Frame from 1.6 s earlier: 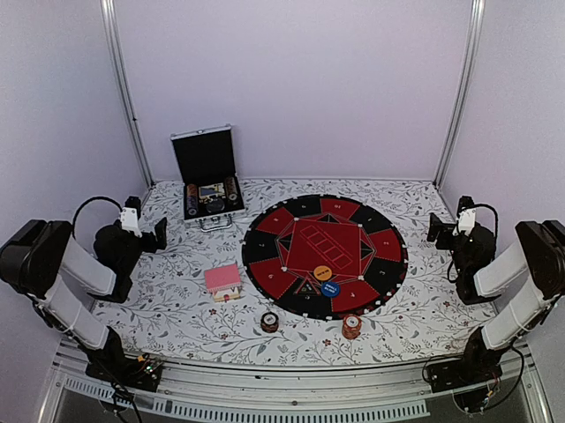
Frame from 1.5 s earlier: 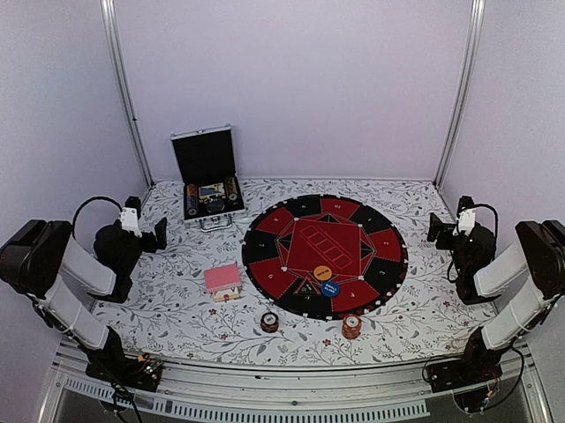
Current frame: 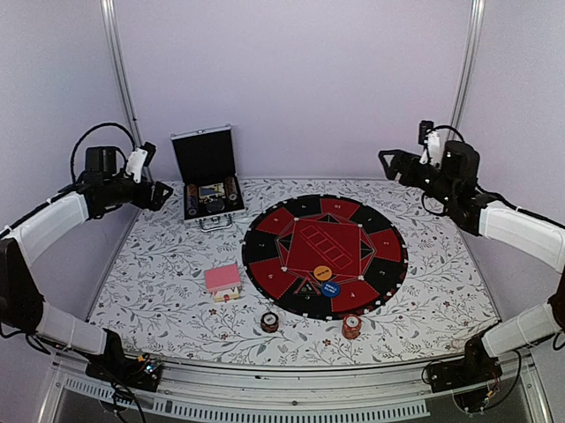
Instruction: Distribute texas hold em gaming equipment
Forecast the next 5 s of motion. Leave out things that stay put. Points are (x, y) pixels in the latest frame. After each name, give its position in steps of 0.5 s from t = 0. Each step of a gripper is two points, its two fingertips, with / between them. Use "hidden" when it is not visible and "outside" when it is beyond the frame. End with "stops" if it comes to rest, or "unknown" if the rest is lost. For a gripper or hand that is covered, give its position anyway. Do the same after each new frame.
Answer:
black and red triangular marker: (306, 287) (306, 287) (306, 287) (306, 287) (306, 287) (301, 286) (288, 279) (260, 261) (255, 256) stops
robot's left gripper: (146, 181)/(171, 191) (146, 202)/(169, 215) (145, 206)/(168, 219) (147, 202)/(169, 216) (150, 199)/(172, 213) (150, 197)/(172, 212) (149, 197)/(171, 213) (149, 199)/(171, 215) stops
robot's right gripper: (382, 154)/(406, 159) (293, 248)/(318, 235) (295, 281)/(316, 268) (300, 293)/(319, 279) (305, 300)/(321, 286) (304, 299)/(313, 289) (291, 290)/(298, 283) (264, 269)/(270, 264) (261, 264)/(276, 254) (293, 271)/(321, 256) (306, 279)/(333, 266)

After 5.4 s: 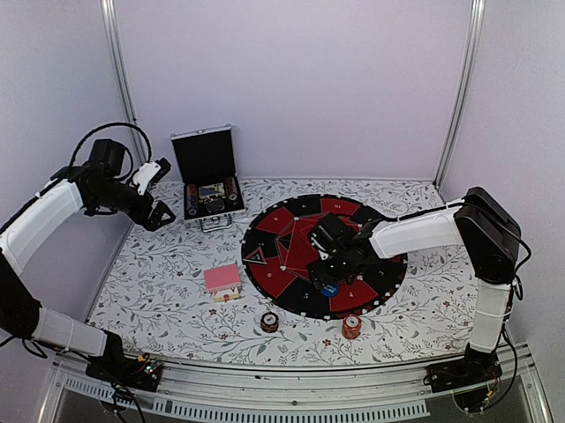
robot's right gripper: (312, 279)/(334, 269) (314, 276)/(331, 269) (320, 248)/(335, 243) (336, 217)/(350, 215) (330, 218)/(351, 214) (325, 226)/(352, 219) (314, 283)/(336, 273) (312, 291)/(332, 280) (318, 289)/(336, 277) stops

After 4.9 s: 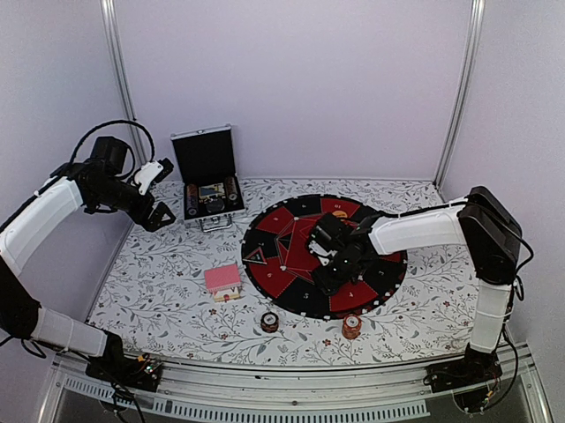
robot's right gripper: (318, 289)/(334, 278) (333, 291)/(348, 282) (351, 290)/(368, 282) (346, 271)/(375, 257) (340, 310)/(370, 288) (338, 331)/(365, 307) (339, 335)/(362, 314) (340, 332)/(359, 316) (344, 331)/(362, 315) stops

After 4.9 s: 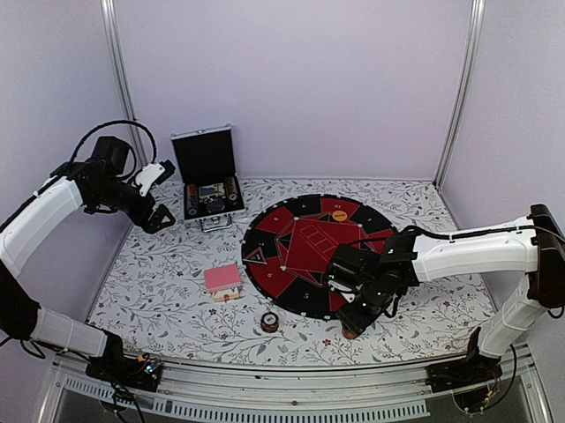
robot's right gripper: (346, 329)/(361, 314) (346, 328)/(358, 317) (343, 320)/(355, 309) (335, 264)/(348, 257) (344, 215)/(357, 212) (355, 219)/(367, 218) (354, 220)/(365, 218) (349, 214)/(374, 210) (325, 244)/(357, 229) (336, 320)/(366, 301) (337, 329)/(364, 313)

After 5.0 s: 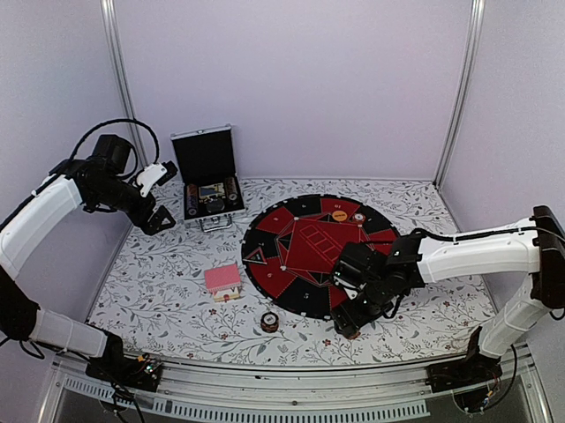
small stack of red poker chips: (351, 327) hidden hidden hidden hidden hidden hidden hidden hidden (268, 271) (268, 271)
robot's right gripper: (337, 329)/(364, 314) (339, 331)/(361, 317) (342, 330)/(359, 320) (346, 329)/(359, 321) (338, 317)/(351, 308) (288, 293)/(301, 285) (264, 275)/(276, 269) (260, 276)/(276, 266) (254, 261)/(283, 246) (314, 267)/(347, 256) (345, 309)/(378, 297)

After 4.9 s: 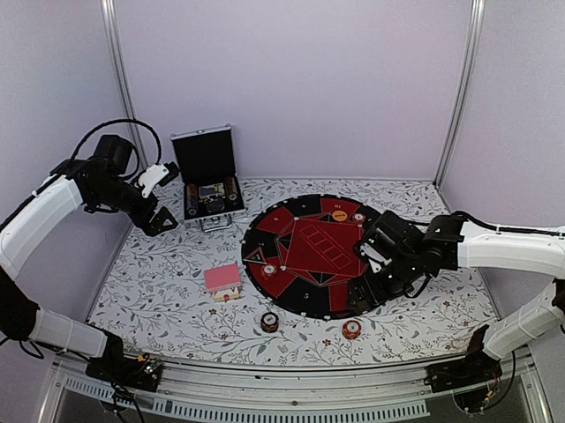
small stack of red poker chips: (351, 330) (351, 330) (351, 330) (351, 330) hidden hidden hidden (360, 300) (379, 273) (382, 273) (383, 276)
robot's right gripper: (347, 306)/(379, 294) (337, 327)/(366, 313) (336, 333)/(359, 321) (338, 333)/(359, 322) (344, 333)/(359, 324) (348, 331)/(361, 323) (347, 332)/(360, 324) (352, 307)/(366, 301) (372, 271)/(386, 268) (377, 275)/(391, 272) (376, 276)/(389, 274)

